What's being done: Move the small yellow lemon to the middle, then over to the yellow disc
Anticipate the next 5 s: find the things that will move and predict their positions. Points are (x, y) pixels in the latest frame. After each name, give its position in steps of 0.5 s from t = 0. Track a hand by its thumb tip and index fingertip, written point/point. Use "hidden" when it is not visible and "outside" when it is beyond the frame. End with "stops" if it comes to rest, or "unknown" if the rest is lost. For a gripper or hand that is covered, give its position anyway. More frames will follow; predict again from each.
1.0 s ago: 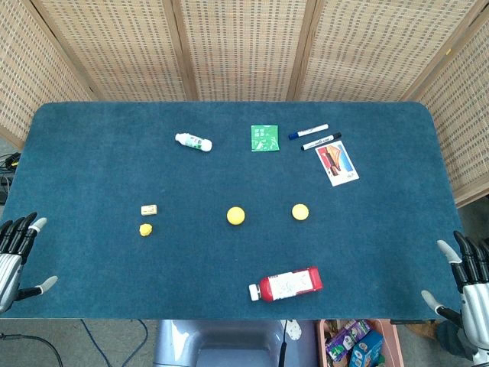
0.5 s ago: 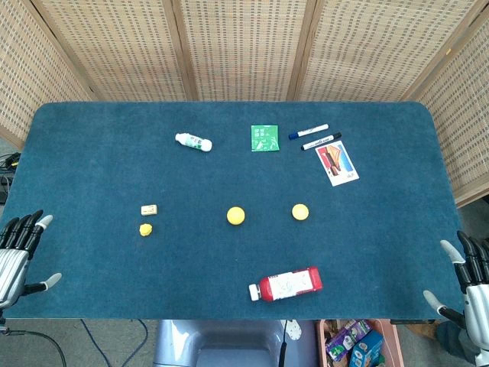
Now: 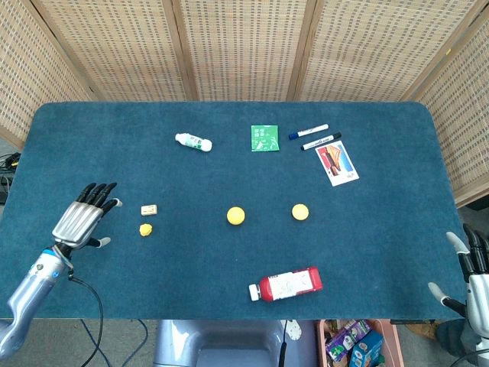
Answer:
small yellow lemon: (145, 229) (145, 229) (145, 229) (147, 229) (166, 226) (238, 245) (256, 252) stops
left robot hand: (109, 239)/(121, 204) (135, 232)/(144, 212) (139, 236)/(147, 219) (143, 235)/(150, 222) (162, 233)/(168, 220) (233, 248)/(246, 242) (251, 253)/(264, 248) (251, 255)/(266, 248) (216, 224)/(247, 194) (128, 218)/(137, 167) (62, 232)/(44, 173)
right robot hand: (429, 284)/(448, 233) (432, 281)/(449, 230) (432, 279)/(450, 229) (432, 279)/(449, 229) (433, 279)/(452, 228) (439, 278)/(461, 227) (445, 277)/(471, 226) (449, 277)/(476, 226) (445, 278)/(469, 227) (425, 276)/(439, 224) (355, 268)/(342, 224)

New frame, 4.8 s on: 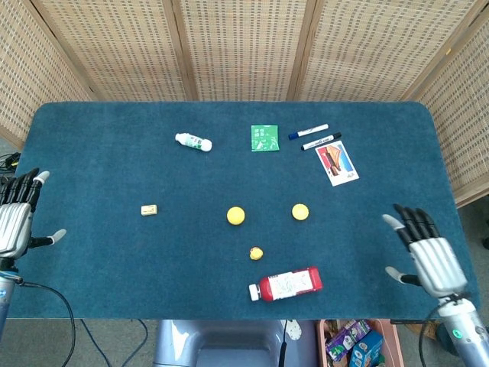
left robot hand: (65, 231)/(48, 172) (57, 234)/(36, 175) (54, 234)/(33, 174) (55, 234)/(34, 174) (56, 233)/(35, 174) (56, 234)/(37, 174) (58, 235)/(40, 175) (60, 235)/(41, 175) stops
right robot hand: (387, 268)/(384, 216) (294, 268)/(265, 239) (255, 258)/(232, 246) (256, 257)/(235, 247) (257, 256)/(239, 248) (259, 253)/(243, 246) (272, 235)/(254, 226) (298, 214)/(285, 201) stops

